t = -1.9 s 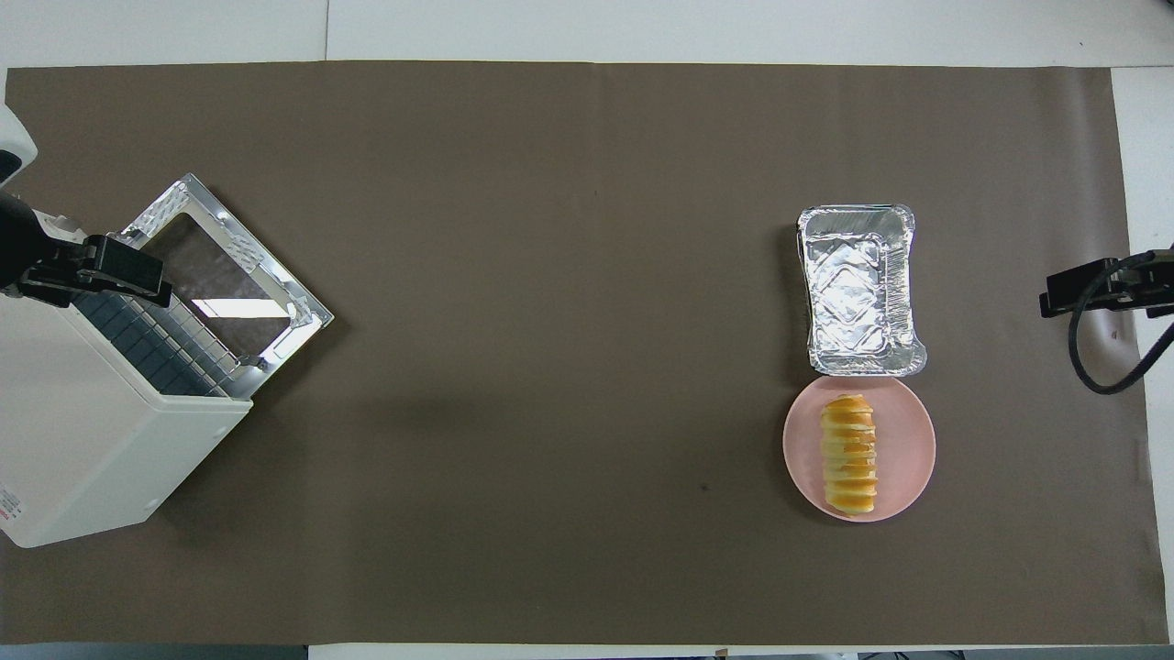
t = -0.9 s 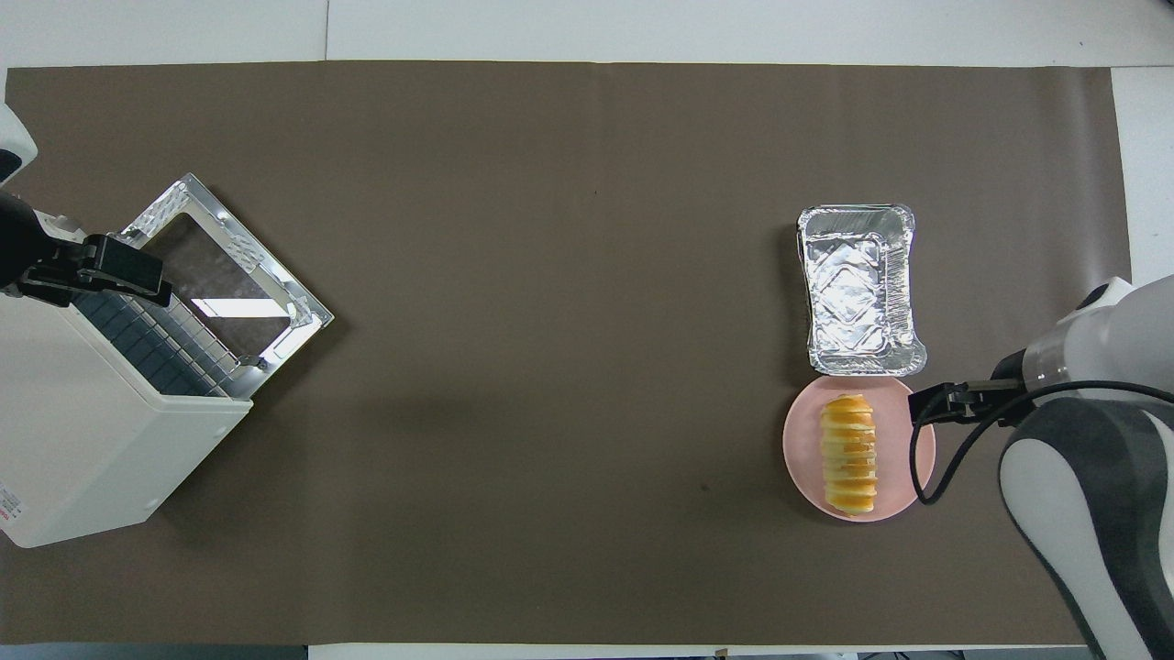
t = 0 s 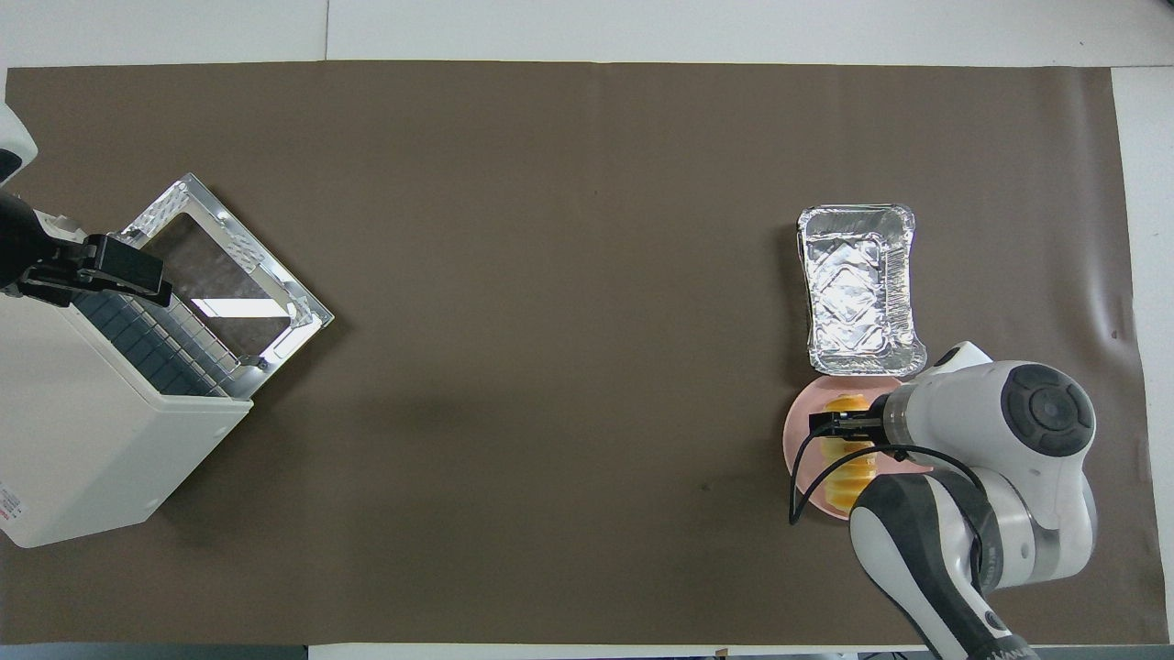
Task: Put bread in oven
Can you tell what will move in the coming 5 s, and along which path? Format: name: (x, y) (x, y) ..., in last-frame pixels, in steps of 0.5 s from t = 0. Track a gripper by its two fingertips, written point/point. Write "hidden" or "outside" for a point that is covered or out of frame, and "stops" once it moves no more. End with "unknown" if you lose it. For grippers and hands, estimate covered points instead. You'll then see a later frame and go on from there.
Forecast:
ridged yellow bread loaf: (849, 453) (849, 453) (847, 451) (915, 394) (930, 305) (873, 278) (840, 286) stops
robot's right gripper: (886, 428)/(820, 427) (865, 439)/(828, 438) (850, 437)/(837, 436) (903, 387)/(893, 386) (939, 278)/(930, 278) (867, 263)/(859, 263) (839, 274)/(831, 274) (853, 276)/(820, 277) (896, 268)/(833, 267) (932, 278)/(869, 276) (922, 308)/(870, 307)

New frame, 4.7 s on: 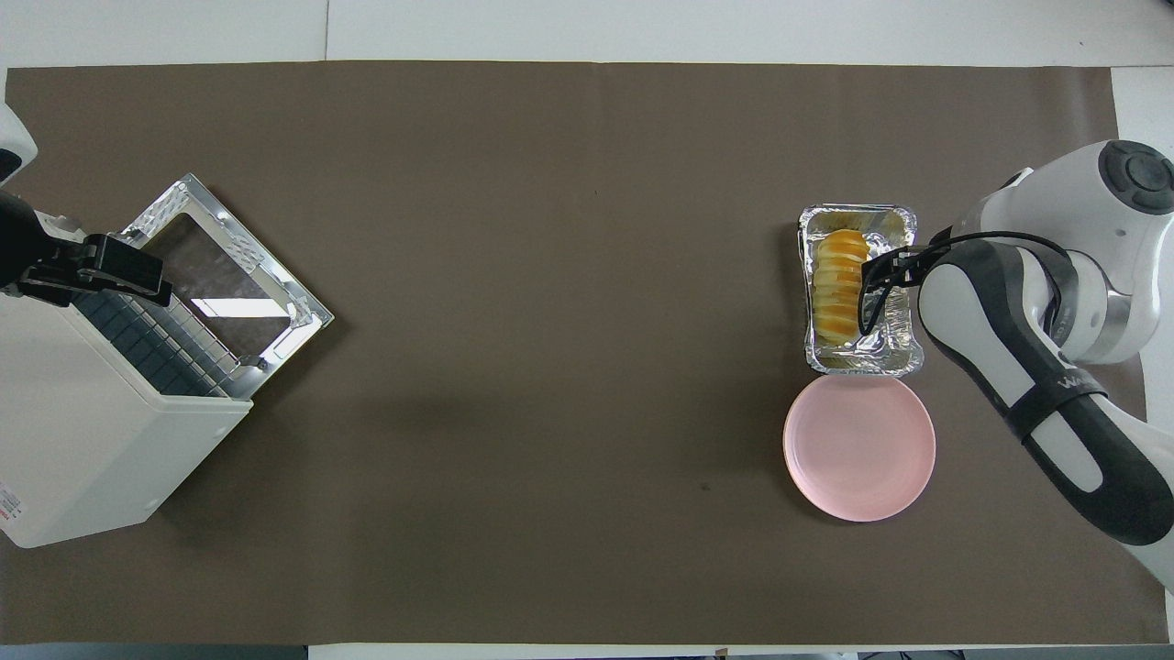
ridged yellow bread loaf: (838, 286) (842, 286) (830, 261) (748, 213) (626, 225) (567, 235) (540, 247) stops
aluminium foil tray: (860, 290) (863, 289) (850, 262) (767, 214) (639, 226) (577, 239) (545, 249) stops
robot's left gripper: (159, 294)/(63, 296) (159, 294)/(63, 296) (159, 294)/(63, 296) (159, 294)/(63, 296) (159, 294)/(63, 296) (159, 294)/(63, 296) (159, 294)/(63, 296) (159, 294)/(63, 296) (158, 294)/(63, 296) (146, 287)/(50, 290) (260, 261)/(166, 260)
robot's right gripper: (928, 289)/(865, 287) (917, 314)/(887, 314) (894, 303)/(893, 303) (808, 243)/(807, 243) (674, 264)/(672, 264) (609, 279)/(608, 279) (601, 284)/(573, 283) (671, 248)/(605, 242) (868, 222)/(785, 215) (1047, 268)/(956, 261) (1111, 294)/(1016, 282)

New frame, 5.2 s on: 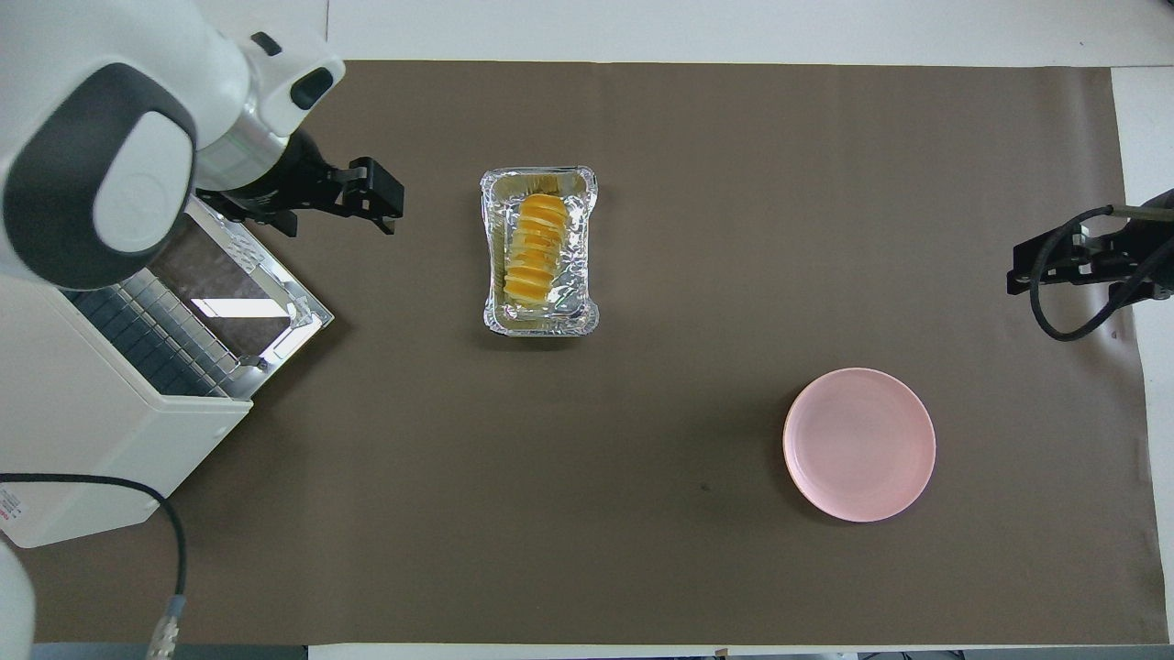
ridged yellow bread loaf: (536, 249) (536, 249) (536, 249) (536, 249) (536, 249) (536, 249) (532, 247) (457, 233) (318, 226) (213, 247) (162, 281)
aluminium foil tray: (539, 251) (539, 251) (539, 251) (539, 251) (539, 251) (540, 251) (538, 250) (463, 235) (324, 225) (216, 243) (164, 277)
robot's left gripper: (381, 223)/(291, 226) (554, 226)/(474, 226) (611, 241)/(543, 240) (635, 260)/(569, 258) (625, 269)/(577, 269) (621, 270)/(580, 270) (588, 268)/(586, 268) (536, 245)/(535, 246) (371, 198)/(370, 199) (275, 207)/(274, 208) (210, 243)/(209, 244)
robot's right gripper: (1110, 295)/(1014, 283) (1108, 292)/(1014, 288) (1108, 290)/(1014, 290) (1108, 290)/(1013, 291) (1108, 289)/(1014, 290) (1117, 270)/(1023, 270) (1126, 269)/(1029, 270) stops

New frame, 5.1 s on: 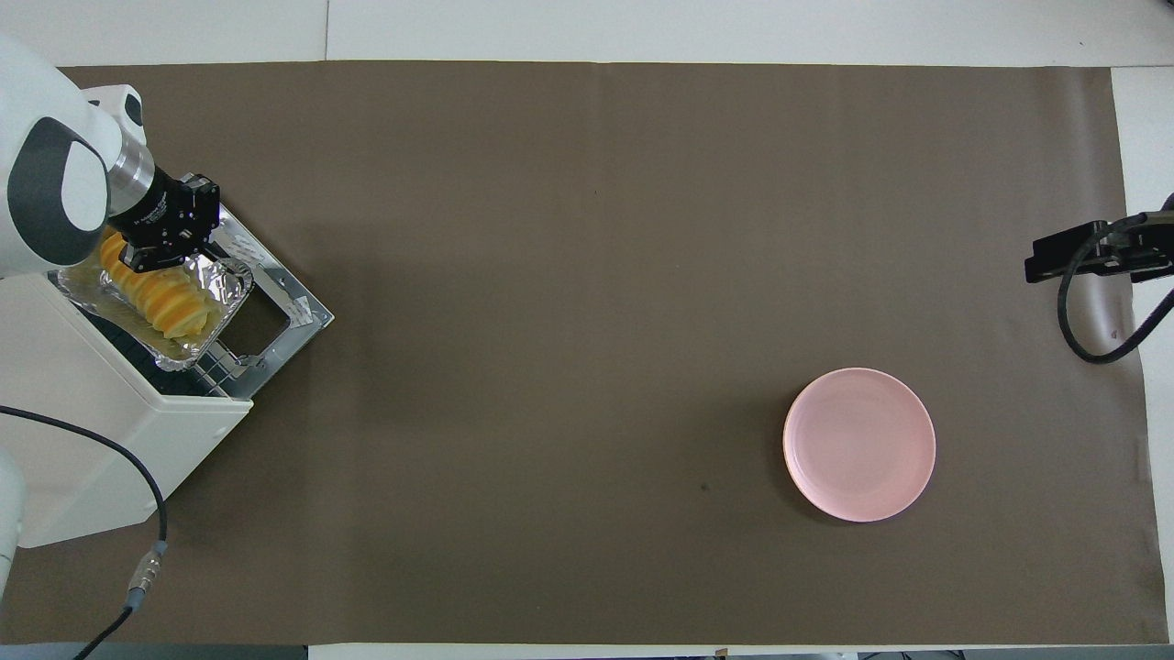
ridged yellow bread loaf: (154, 286) (133, 305) (115, 312) (107, 318) stops
aluminium foil tray: (156, 282) (140, 297) (121, 303) (109, 308) stops
robot's left gripper: (209, 251)/(208, 252) (196, 275)/(195, 276) (165, 288)/(164, 288) (160, 299)/(159, 299) (165, 300)/(153, 308) (193, 269)/(126, 304) (210, 251)/(131, 278) (157, 228)/(62, 243) (106, 279)/outside (103, 291)/outside (110, 277)/(7, 278)

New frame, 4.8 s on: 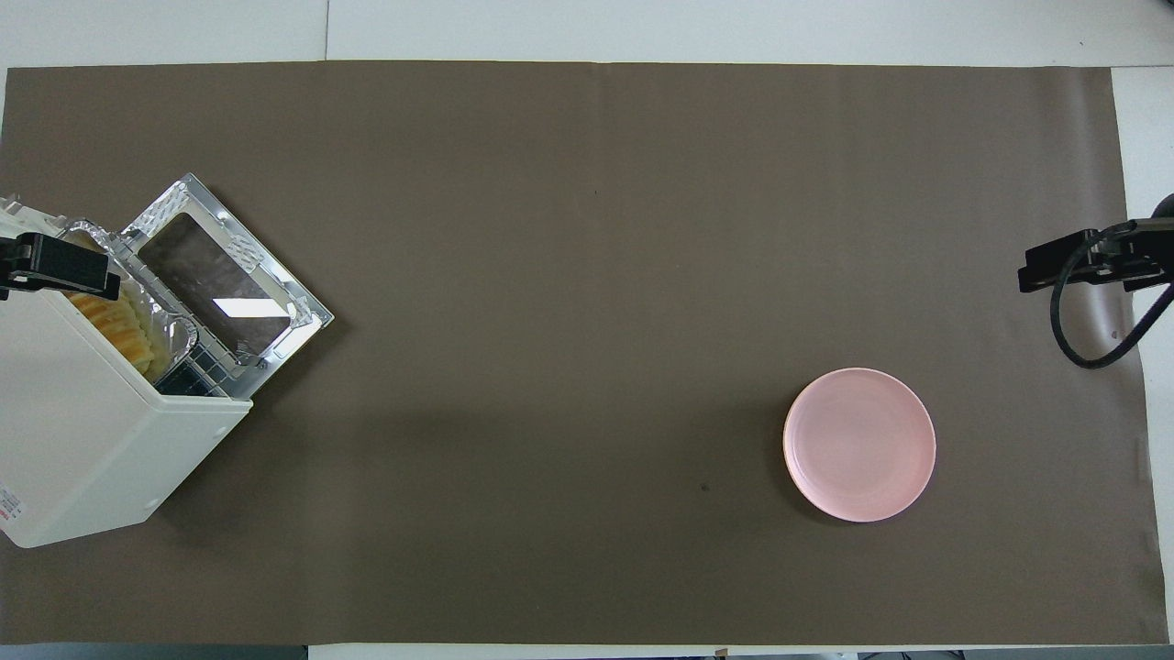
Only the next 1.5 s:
robot's left gripper: (107, 282)/(3, 283) (115, 279)/(12, 279) (121, 282)/(19, 282) (144, 274)/(47, 275)

